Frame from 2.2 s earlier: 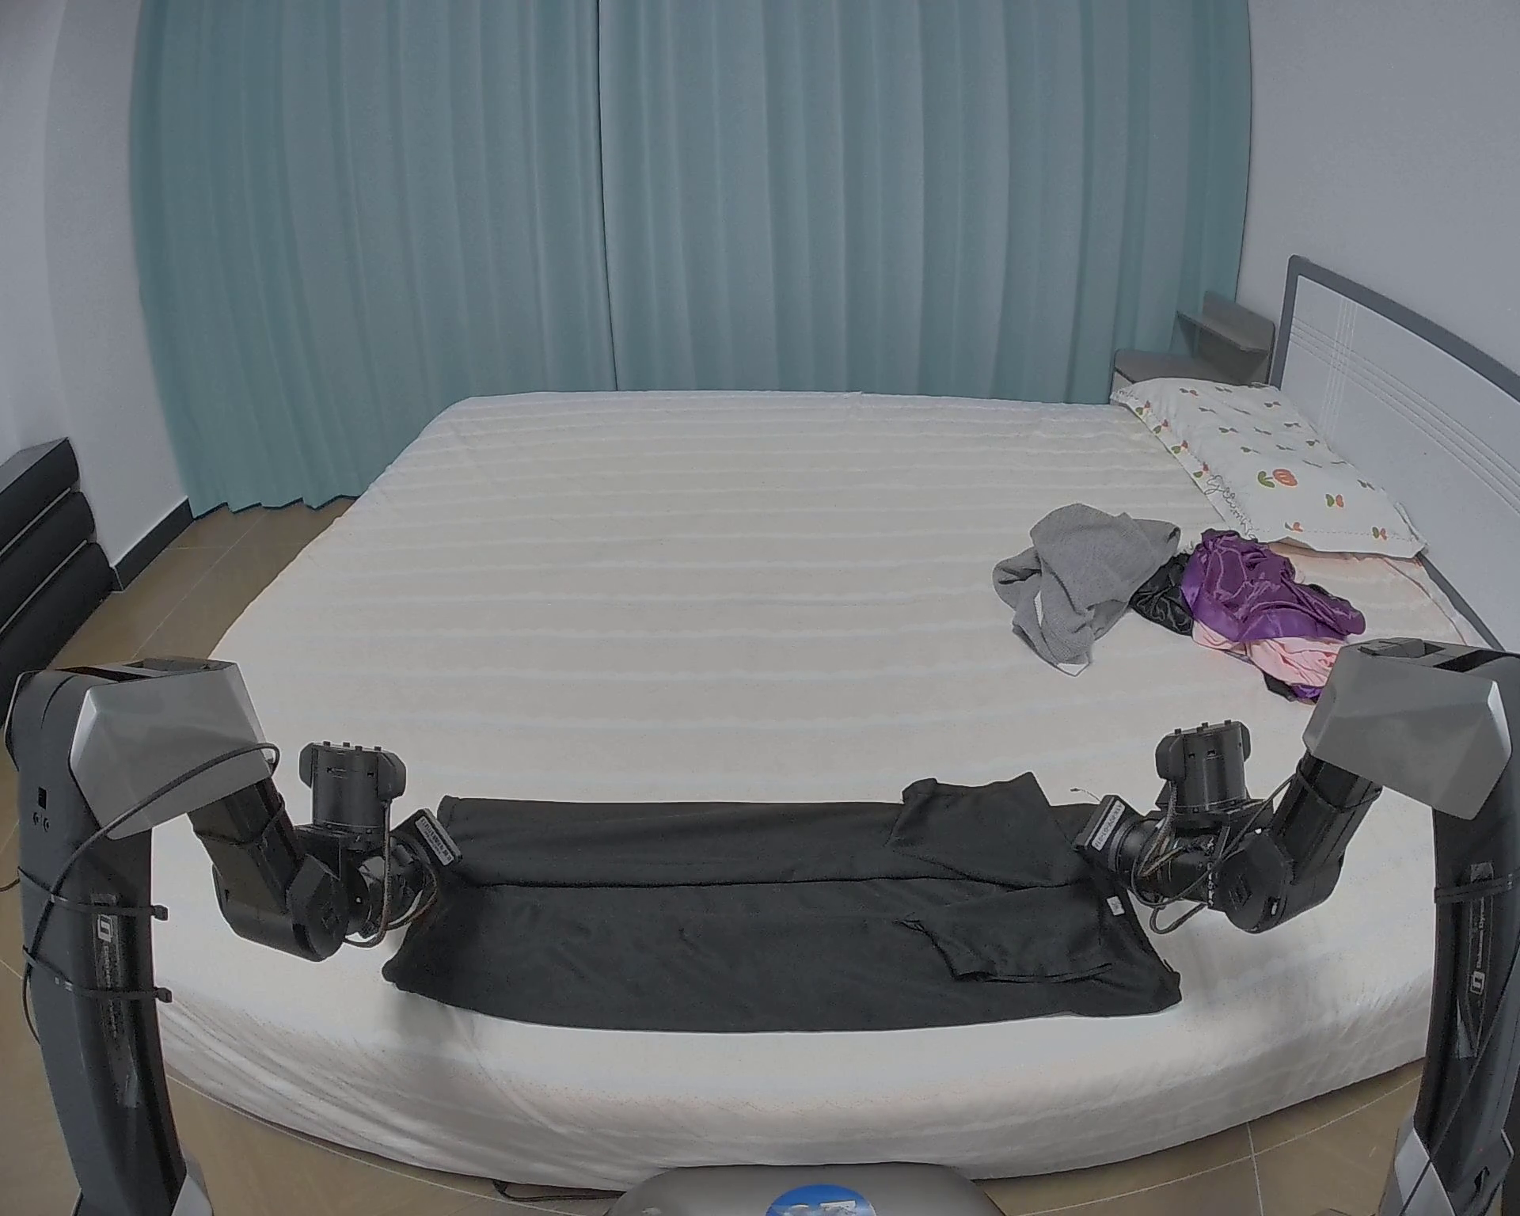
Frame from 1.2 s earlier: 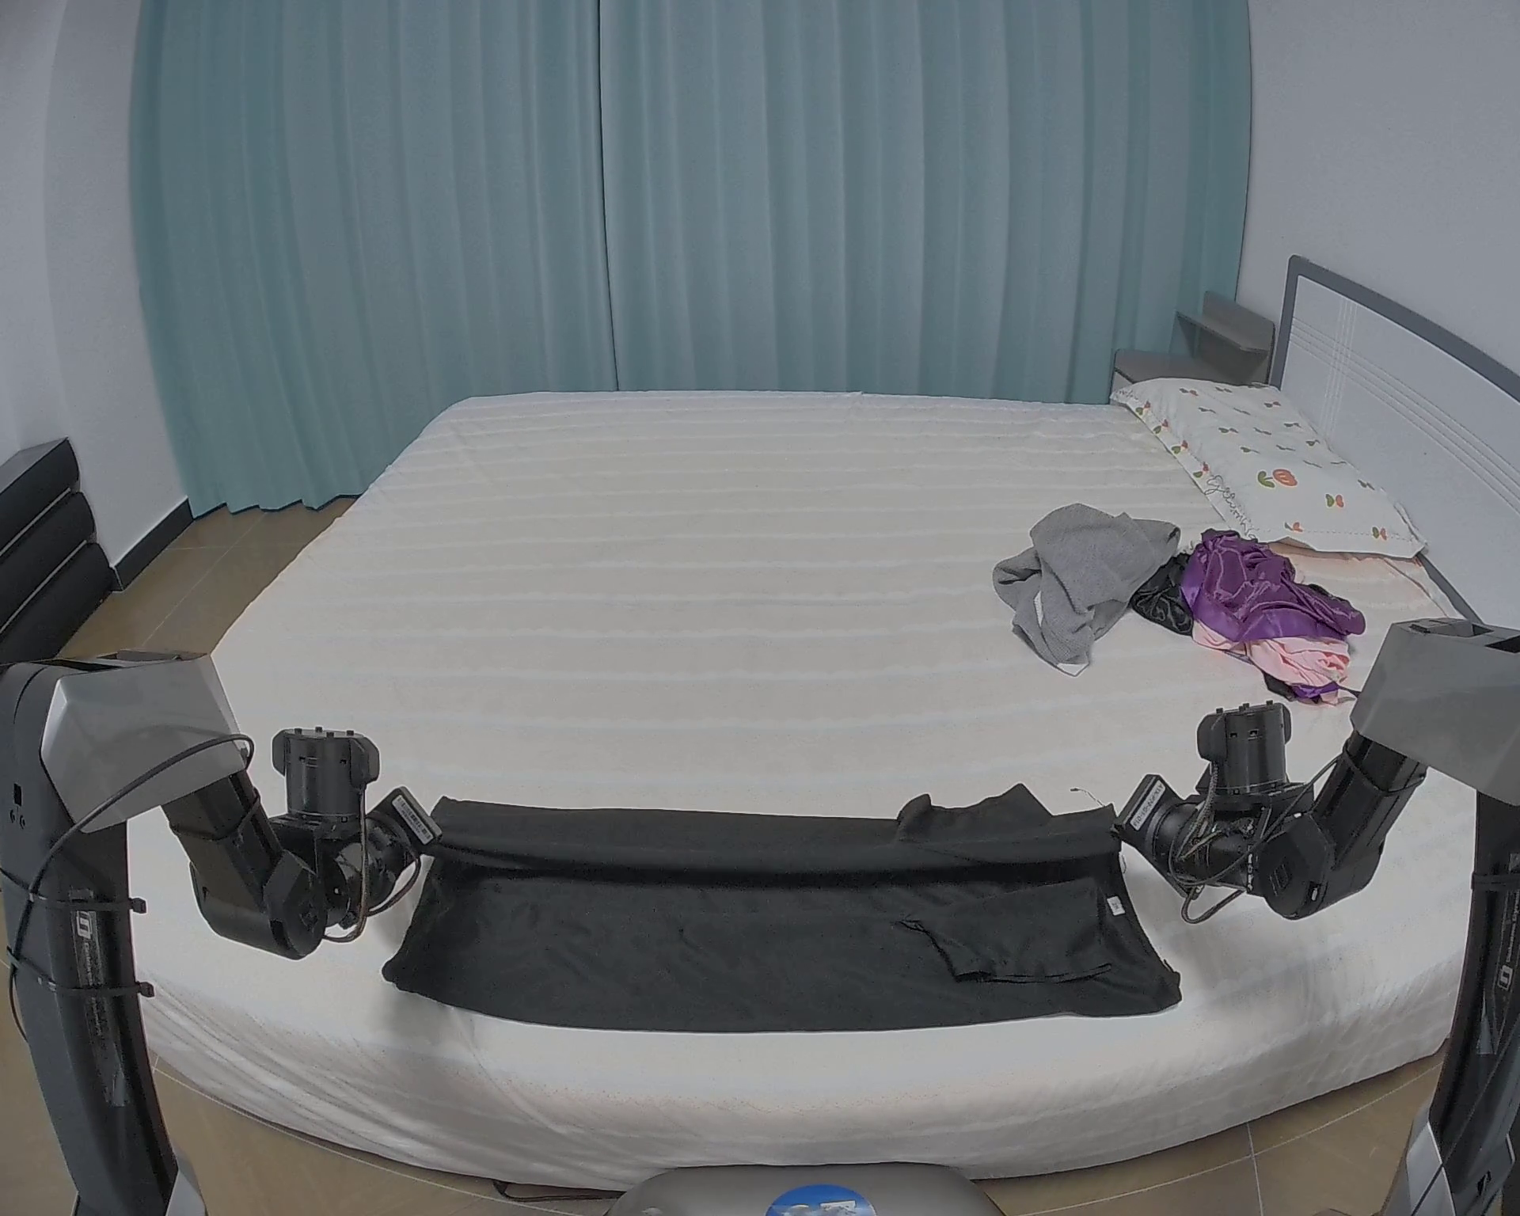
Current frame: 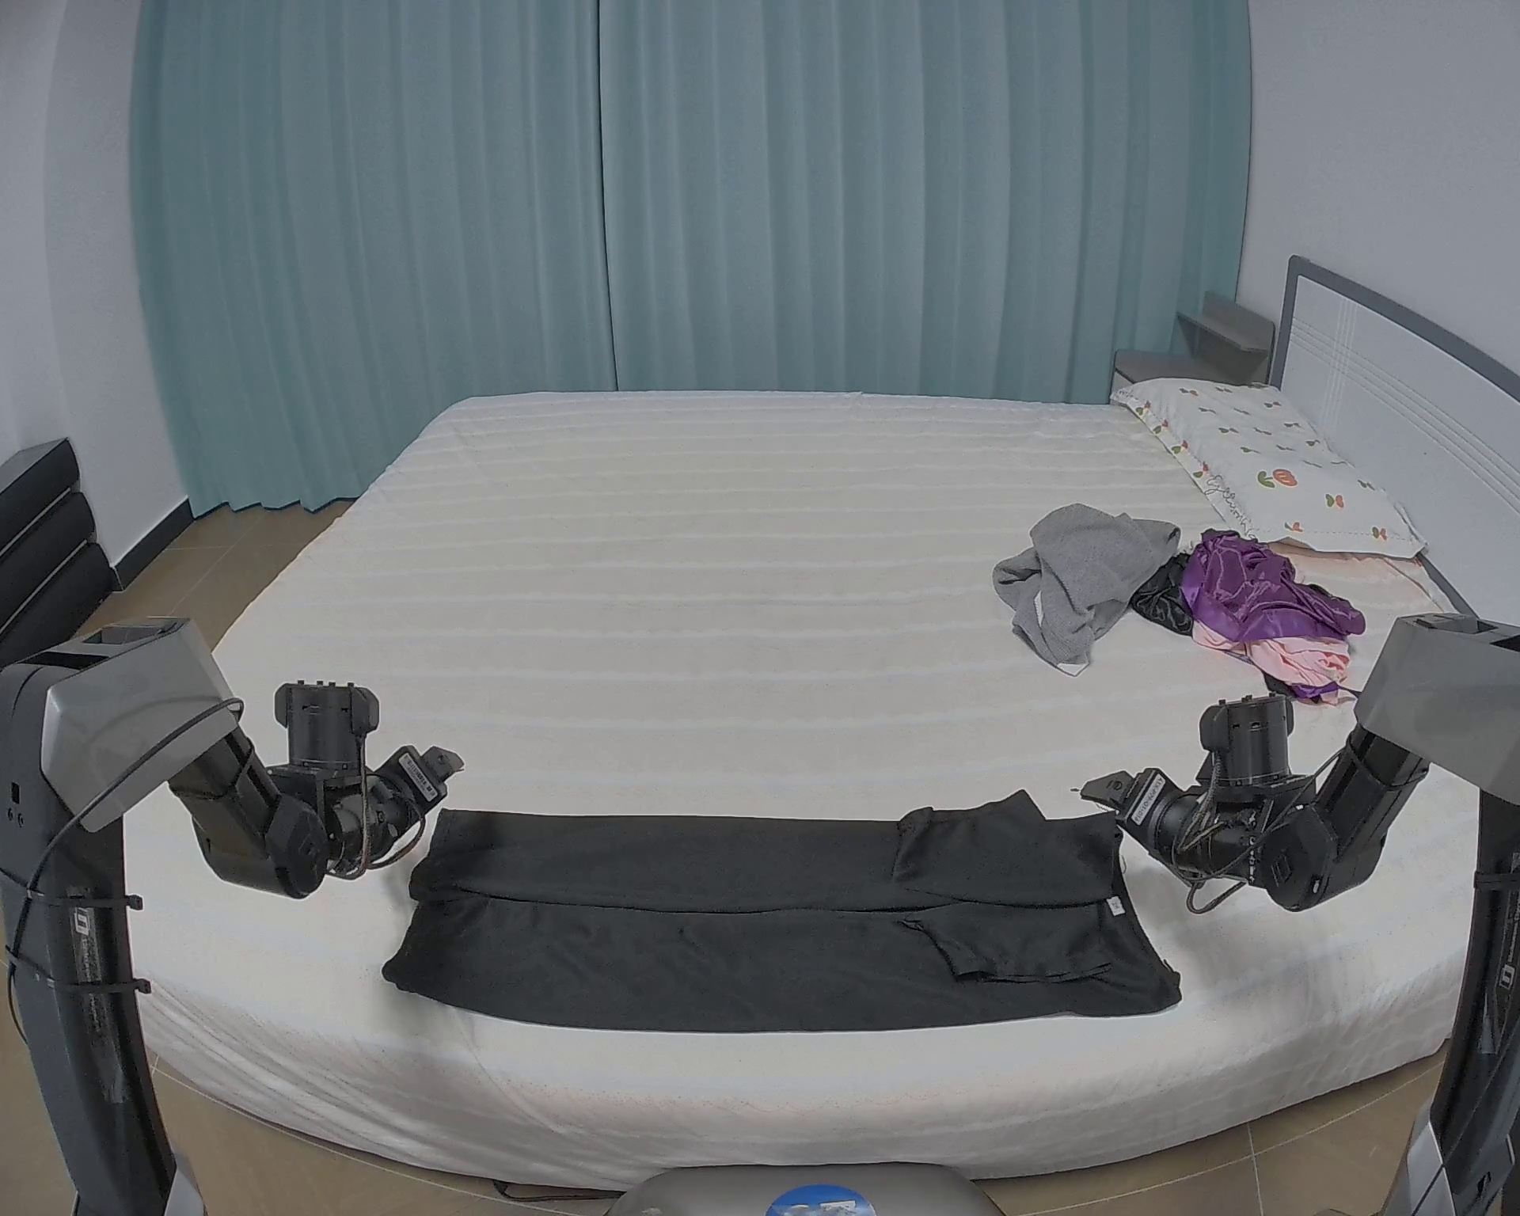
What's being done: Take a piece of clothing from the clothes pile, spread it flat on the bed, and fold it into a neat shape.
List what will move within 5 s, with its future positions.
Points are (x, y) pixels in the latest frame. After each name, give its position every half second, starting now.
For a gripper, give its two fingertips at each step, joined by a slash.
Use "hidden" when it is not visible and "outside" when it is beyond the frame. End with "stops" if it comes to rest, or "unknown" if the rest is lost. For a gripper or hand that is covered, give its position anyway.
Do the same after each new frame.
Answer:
robot's left gripper: (388, 827)/(456, 767) (425, 830)/(472, 795) (438, 813)/(441, 810) (403, 836)/(463, 777) (403, 846)/(461, 780) (404, 867)/(473, 818) (422, 880)/(498, 844) (423, 891)/(502, 862) (460, 884)/(481, 876) (452, 878)/(460, 875) (450, 872)/(456, 869)
robot's right gripper: (1088, 794)/(1152, 851) (1086, 805)/(1150, 862) (1092, 806)/(1156, 863) (1105, 804)/(1167, 865) (1166, 824)/(1228, 891) (1206, 844)/(1256, 919) (1197, 852)/(1244, 925) (1191, 876)/(1240, 946) (1171, 857)/(1219, 926) stops

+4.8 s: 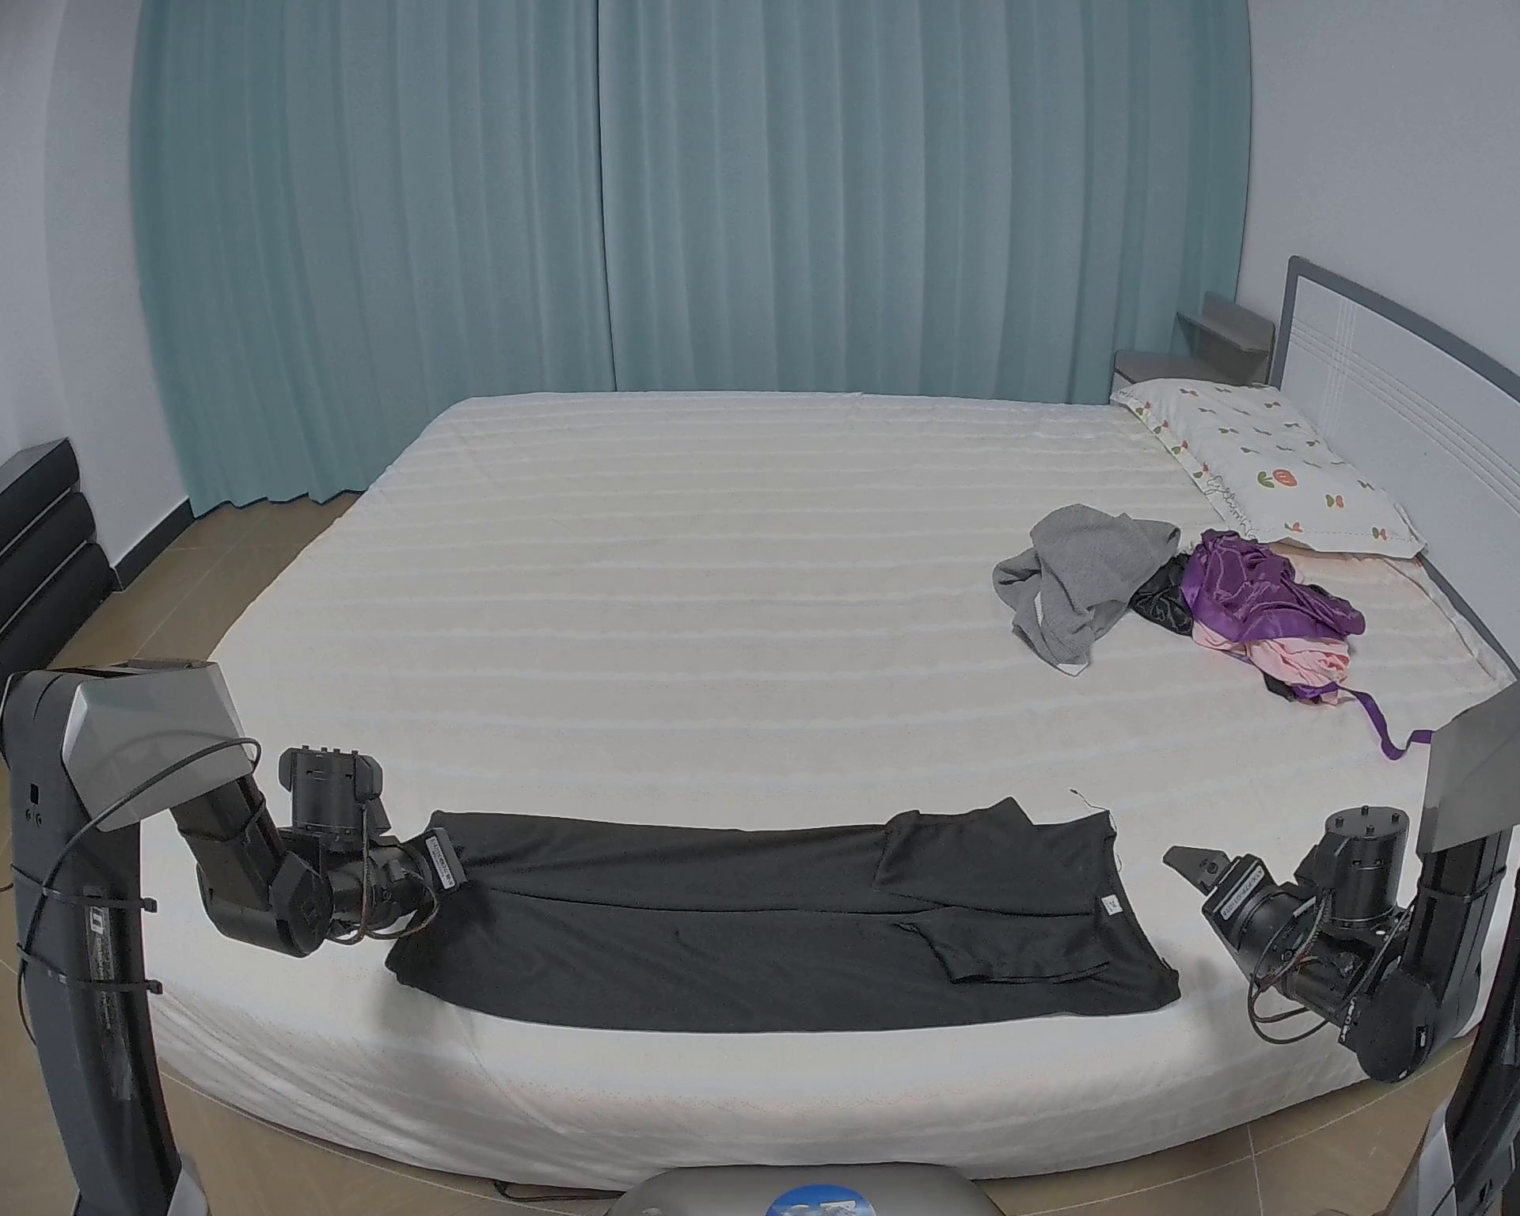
black garment: (786, 921) (784, 910) (780, 891) (773, 884) (761, 884) (746, 885) (732, 886) (671, 889) (611, 893) (560, 896) (544, 899)
robot's left gripper: (449, 872)/(456, 869) (450, 870)/(457, 867) (449, 843)/(456, 839) (444, 830)/(450, 826) (431, 824)/(437, 819) (460, 823)/(466, 818) (474, 806)/(481, 801) (507, 791)/(515, 787) (578, 789)/(588, 786) (619, 794)/(628, 791) (592, 827)/(690, 789)

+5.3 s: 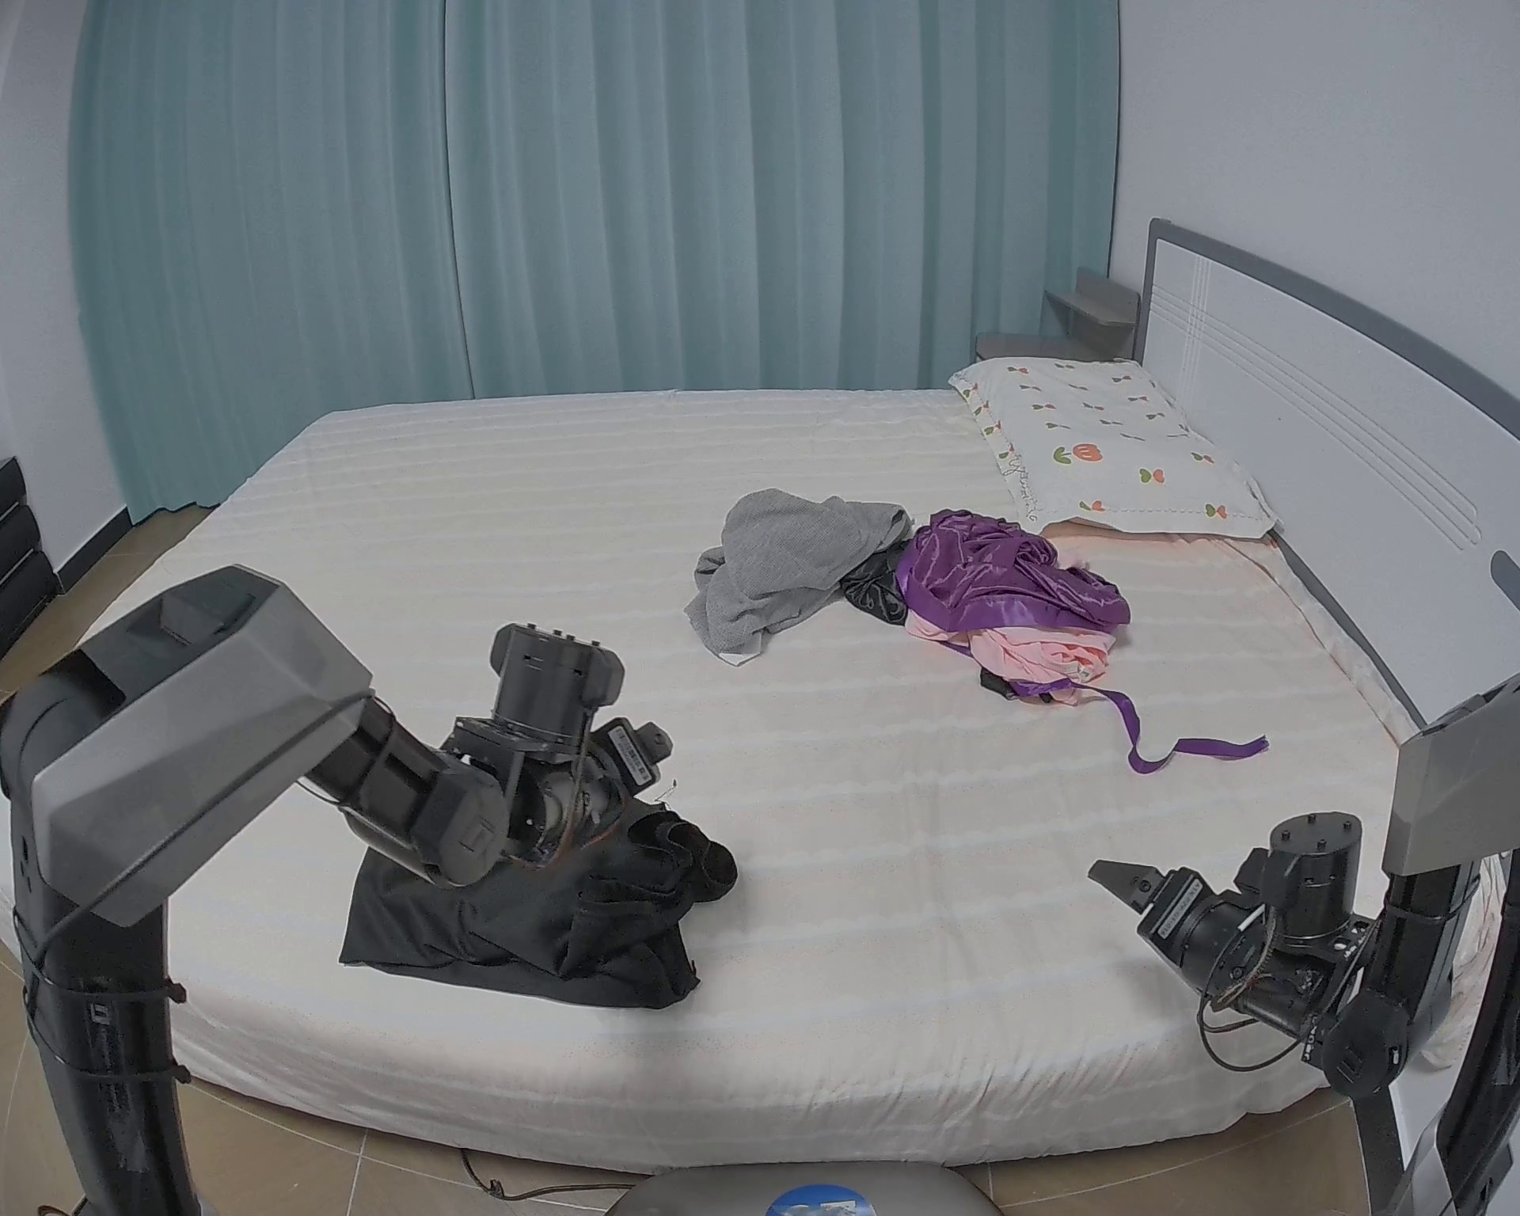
black garment: (534, 900) (534, 900) (584, 901) (679, 903) (763, 910) (789, 917) stops
robot's left gripper: (562, 803)/(657, 746) (467, 832)/(515, 737) (395, 891)/(427, 792) (387, 899)/(416, 799) (386, 909)/(416, 809) (386, 909)/(416, 809) (387, 909)/(417, 810) (386, 914)/(418, 816) stops
robot's right gripper: (1100, 871)/(1158, 932) (985, 861)/(1064, 911) (888, 859)/(979, 901) (820, 861)/(921, 891) (818, 887)/(926, 901) (909, 942)/(1015, 952) (965, 912)/(1066, 929) (890, 789)/(981, 827) (880, 794)/(969, 830) (919, 826)/(933, 832) (973, 802)/(977, 804)

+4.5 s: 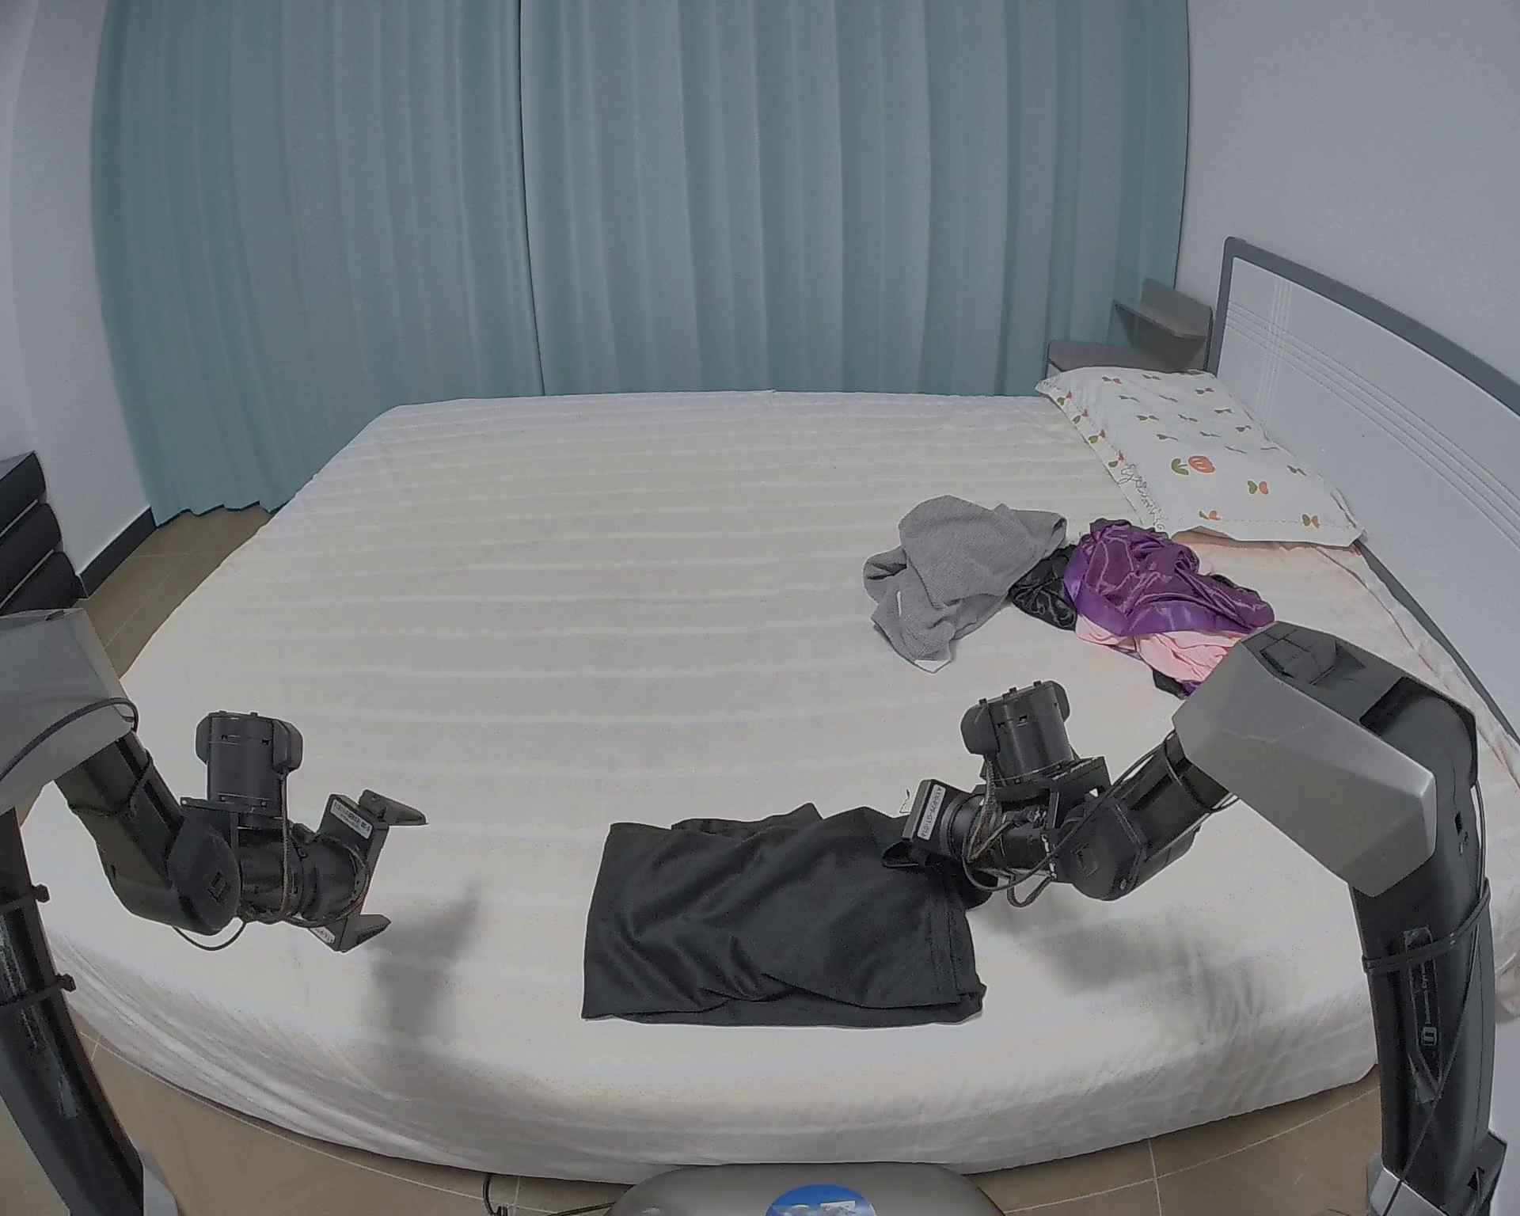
robot's left gripper: (386, 920)/(420, 823) (386, 920)/(421, 823) (386, 920)/(421, 823) (385, 921)/(422, 825) (386, 920)/(423, 826) (429, 906)/(475, 815) (497, 868)/(551, 781) (535, 862)/(592, 778) stops
robot's right gripper: (919, 826)/(933, 832) (973, 802)/(977, 804) (881, 800)/(969, 840) (867, 823)/(950, 843) (949, 816)/(955, 818) (955, 785)/(968, 790) (933, 821)/(1014, 855) (900, 909)/(985, 937) (905, 940)/(984, 955) (958, 960)/(963, 961) (987, 958)/(992, 958)

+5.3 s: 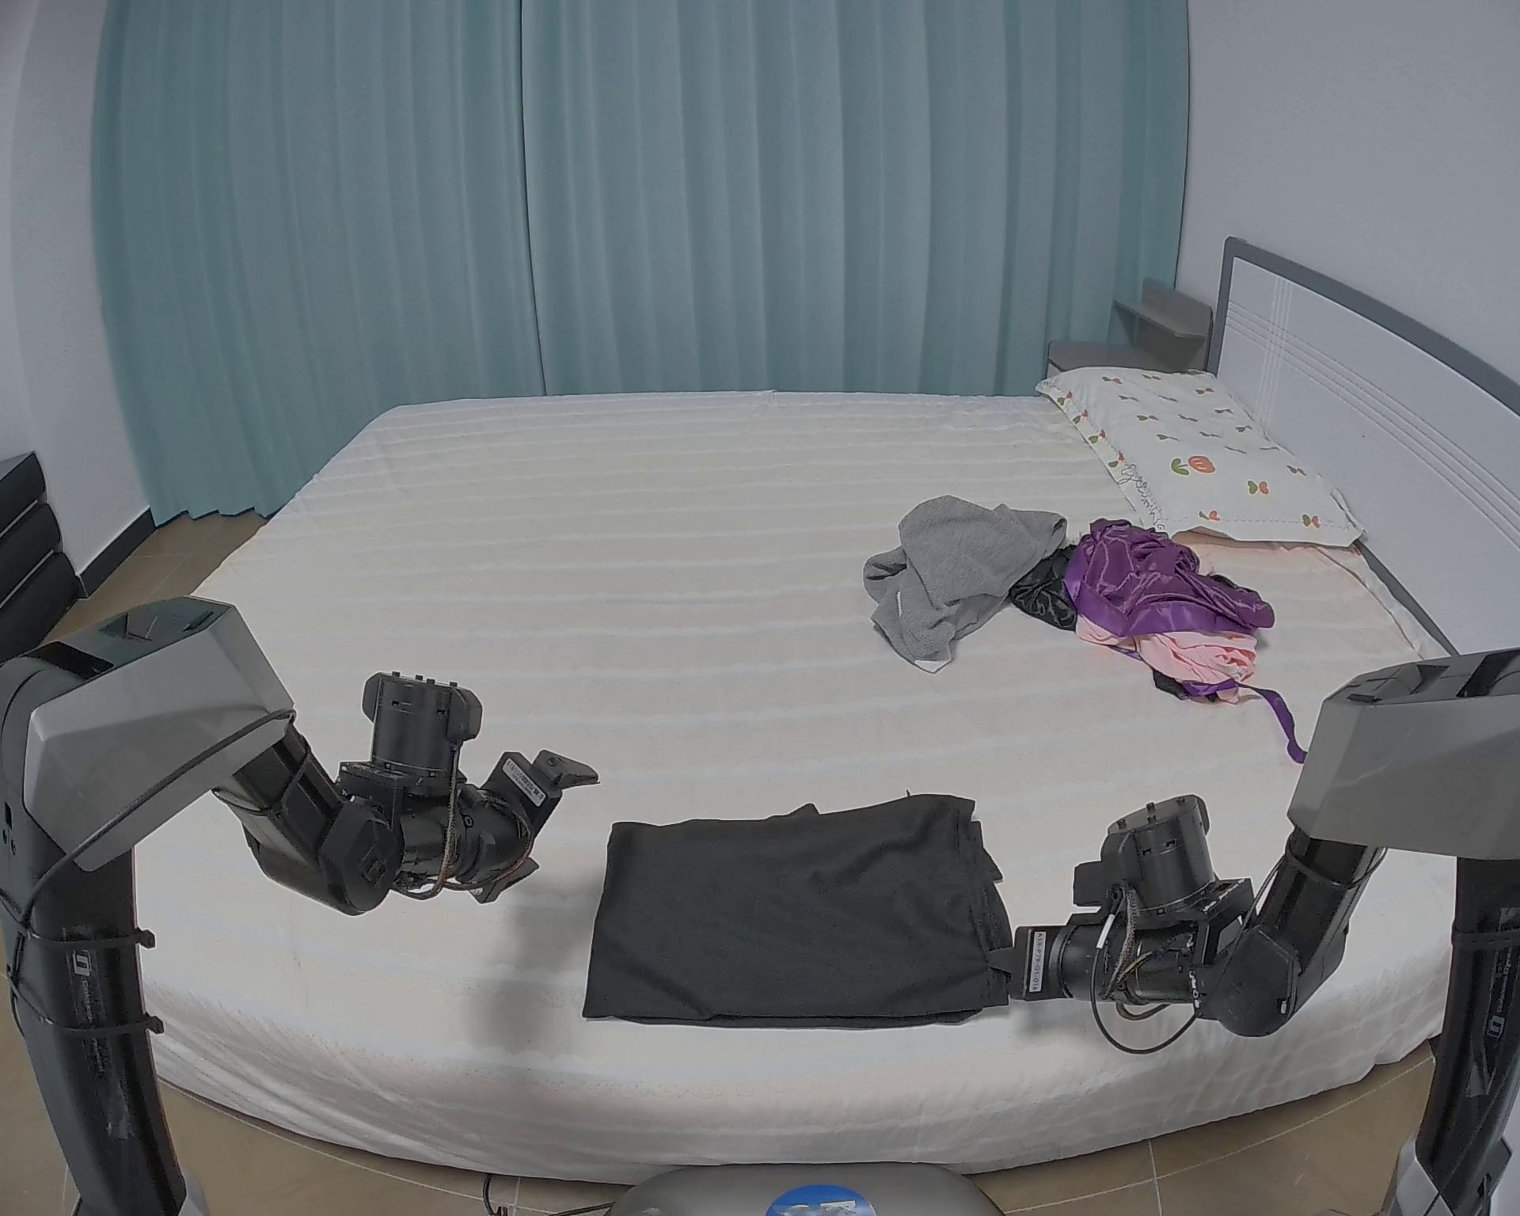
robot's left gripper: (535, 864)/(592, 780) (535, 864)/(592, 779) (535, 864)/(592, 780) (535, 865)/(592, 781) (535, 864)/(592, 780) (533, 863)/(591, 780) (535, 863)/(593, 780) (532, 864)/(599, 790) (572, 827)/(647, 767) (624, 819)/(640, 808) (614, 811)/(618, 808)
robot's right gripper: (996, 958)/(1002, 957) (992, 980)/(1034, 978) (955, 864)/(1039, 887) (932, 806)/(1011, 838) (933, 781)/(1002, 811) (969, 795)/(973, 797) (988, 784)/(992, 786) (992, 784)/(996, 787) (957, 770)/(1031, 809) (949, 776)/(1023, 814) (967, 788)/(983, 796)

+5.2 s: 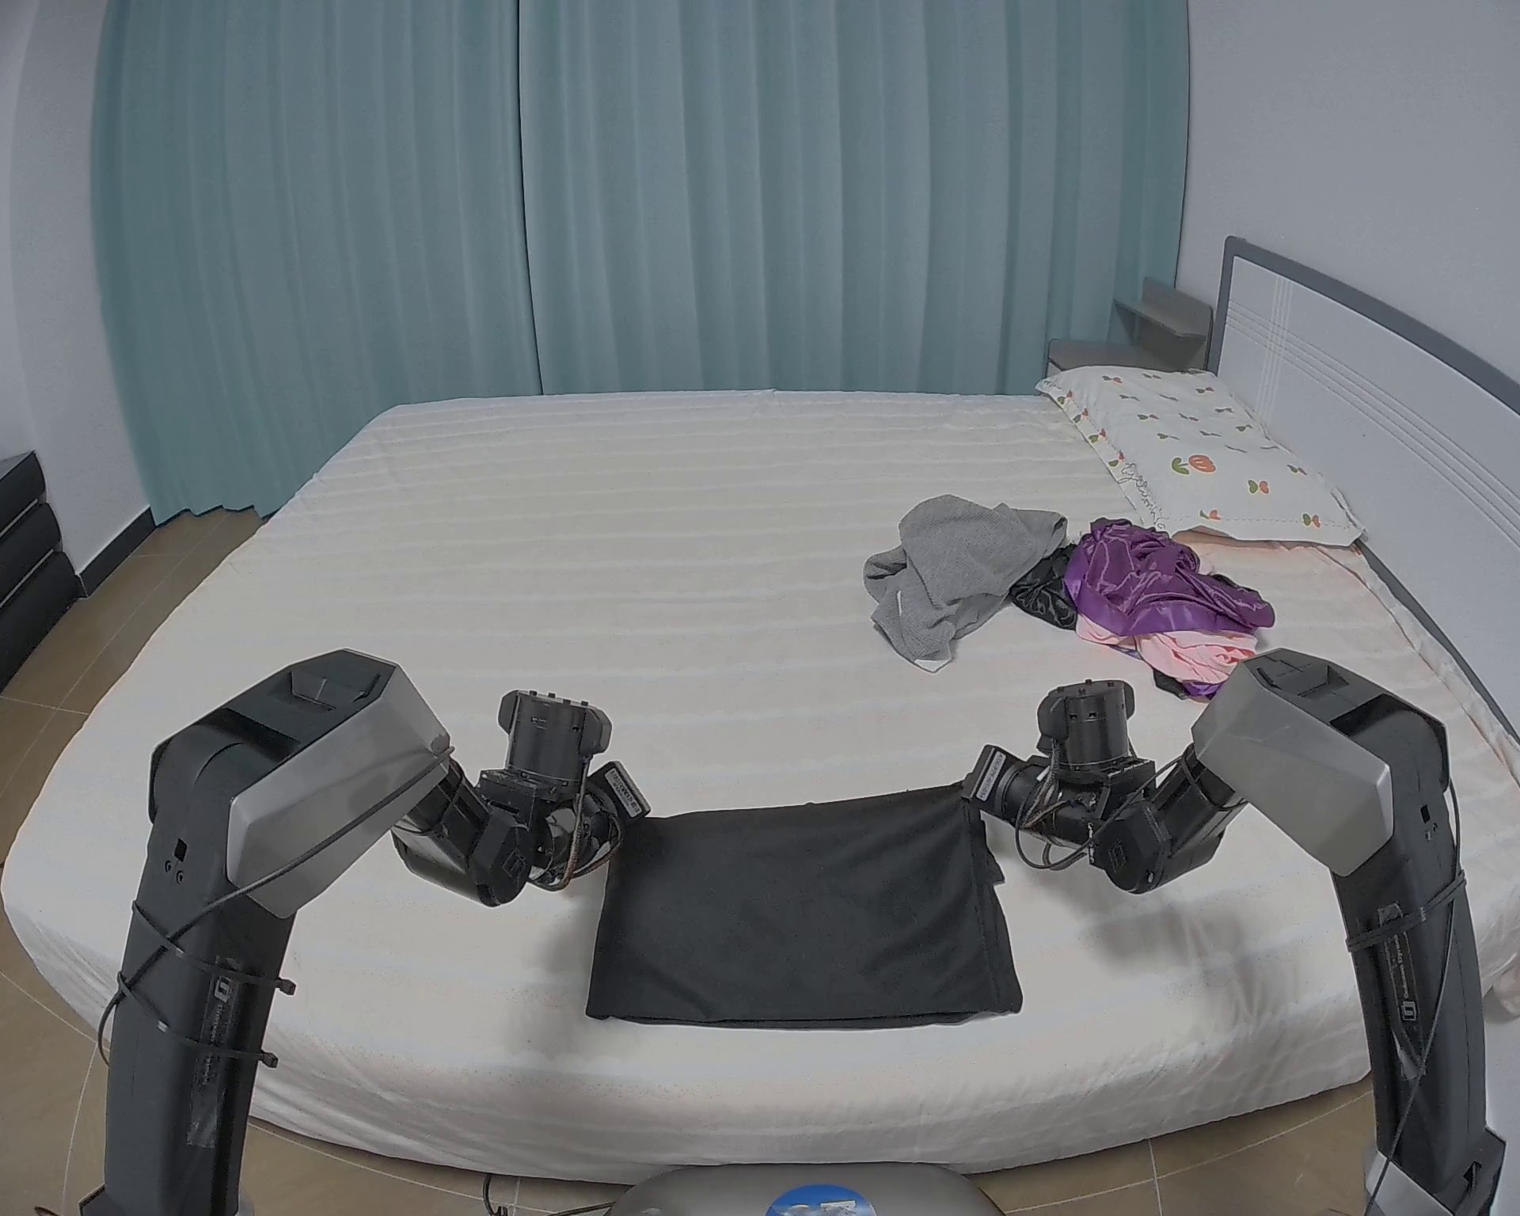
robot's left gripper: (611, 812)/(616, 809) (604, 817)/(616, 809) (568, 835)/(642, 775) (538, 830)/(604, 761) (531, 821)/(597, 751) (531, 821)/(597, 751) (542, 835)/(610, 766) (560, 891)/(645, 846) (591, 906)/(684, 873) (635, 903)/(642, 901) (620, 897)/(627, 895)
robot's right gripper: (971, 783)/(975, 785) (970, 775)/(980, 781) (952, 817)/(1026, 858) (951, 941)/(1031, 967) (998, 976)/(1003, 977) (1000, 981)/(1020, 984) (985, 967)/(1073, 982) (1064, 929)/(1141, 977) (1105, 898)/(1168, 959) (1117, 896)/(1178, 958) (1123, 899)/(1182, 962)

